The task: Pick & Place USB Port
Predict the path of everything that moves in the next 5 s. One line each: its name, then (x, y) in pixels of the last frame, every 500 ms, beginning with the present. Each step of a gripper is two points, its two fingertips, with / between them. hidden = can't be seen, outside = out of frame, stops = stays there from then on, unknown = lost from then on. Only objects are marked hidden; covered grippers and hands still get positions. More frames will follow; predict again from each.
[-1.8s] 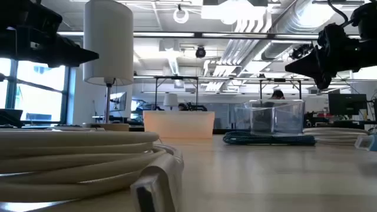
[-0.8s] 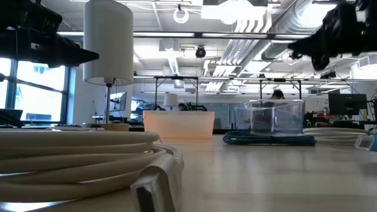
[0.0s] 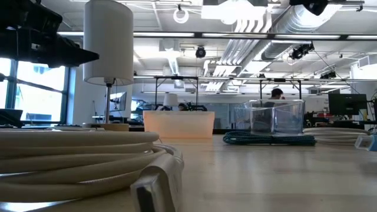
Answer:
dark teal braided cable: (269, 139) (269, 139) (269, 139) (269, 139) (269, 139) (269, 139) (267, 138) (243, 102) (227, 56) (248, 51) (265, 88)
robot's left gripper: (97, 57)/(97, 57) (96, 58)/(96, 58) (96, 58)/(96, 58) (95, 58)/(95, 58) (94, 58)/(94, 58) (94, 58)/(94, 58) (94, 58)/(94, 58) (92, 4)/(92, 4) (91, 5)/(91, 5) (90, 8)/(90, 8) (90, 24)/(90, 24)
robot's right gripper: (288, 4)/(287, 5) (281, 11)/(273, 24) (271, 60)/(261, 67) (284, 97)/(274, 103) (273, 110)/(262, 114) (276, 130)/(266, 132) (281, 150)/(280, 150) (237, 97)/(237, 96) (229, 50)/(229, 50) (251, 52)/(252, 52) (268, 86)/(269, 86)

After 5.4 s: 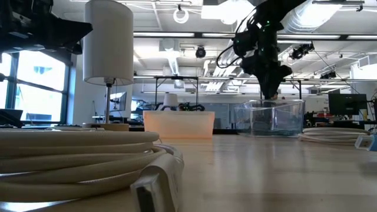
thick white coiled cable: (336, 136) (336, 136) (336, 136) (336, 136) (336, 136) (336, 136) (330, 133) (309, 110) (261, 38) (239, 4) hidden
robot's left gripper: (90, 25)/(90, 25) (91, 29)/(91, 29) (95, 38)/(95, 38) (95, 39)/(95, 39) (96, 39)/(96, 39) (96, 39)/(96, 39) (95, 39)/(95, 39) (92, 21)/(92, 21) (92, 8)/(86, 1) outside outside
robot's right gripper: (265, 95)/(271, 96) (268, 78)/(273, 82) (294, 31)/(293, 42) (338, 82)/(331, 88) (329, 120)/(325, 121) (328, 136)/(328, 135) (328, 144)/(328, 144) (300, 102)/(300, 103) (260, 13)/(260, 13) outside outside

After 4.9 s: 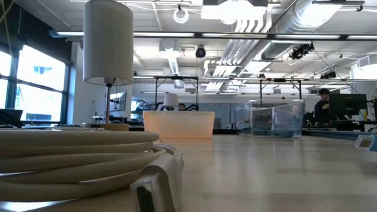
thick white coiled cable: hidden hidden hidden hidden hidden hidden (161, 30) (169, 59) (173, 70) (181, 66) (187, 67)
robot's left gripper: outside outside outside outside outside outside (158, 25)/(158, 25) (169, 60)/(169, 60) (175, 69)/(174, 70) (181, 61)/(181, 61) (190, 65)/(190, 65)

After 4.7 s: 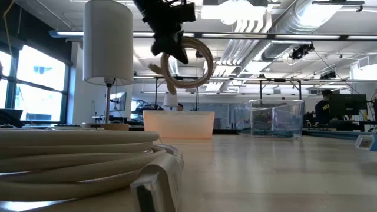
thick white coiled cable: (186, 63) (188, 70) (183, 85) (180, 103) (181, 132) stops
robot's left gripper: (188, 61)/(188, 62) (188, 68)/(187, 68) (185, 83)/(185, 83) (185, 89)/(184, 92) (186, 89)/(184, 93) (161, 84)/(155, 87) (107, 68)/(99, 67) (56, 78)/(49, 77) (48, 111)/(35, 111) (60, 114)/(50, 114) (57, 118)/(47, 117)

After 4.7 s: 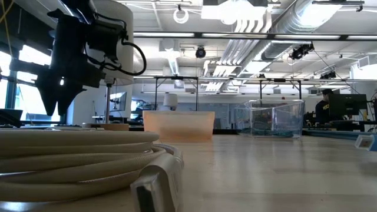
small white bundled cable: (72, 134) (70, 132) (68, 129) (67, 126) (71, 134) stops
robot's left gripper: (60, 114)/(51, 114) (57, 122)/(47, 122) (56, 132)/(47, 133) (51, 136)/(51, 136) (75, 103)/(75, 103) (86, 99)/(86, 99) (91, 101)/(91, 101) (80, 111)/(72, 111) (90, 118)/(73, 118) (72, 126)/(52, 126) (46, 147)/(37, 147)

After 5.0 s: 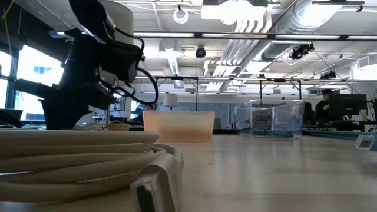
small white bundled cable: (71, 132) (105, 117) (139, 101) (173, 86) (174, 101) (176, 116) (177, 125) stops
robot's left gripper: (46, 147)/(37, 147) (81, 117)/(78, 116) (158, 71)/(156, 71) (169, 88)/(168, 88) (180, 91)/(175, 92) (191, 33)/(182, 31) outside outside outside (151, 13)/(134, 13) (148, 2)/(130, 2)

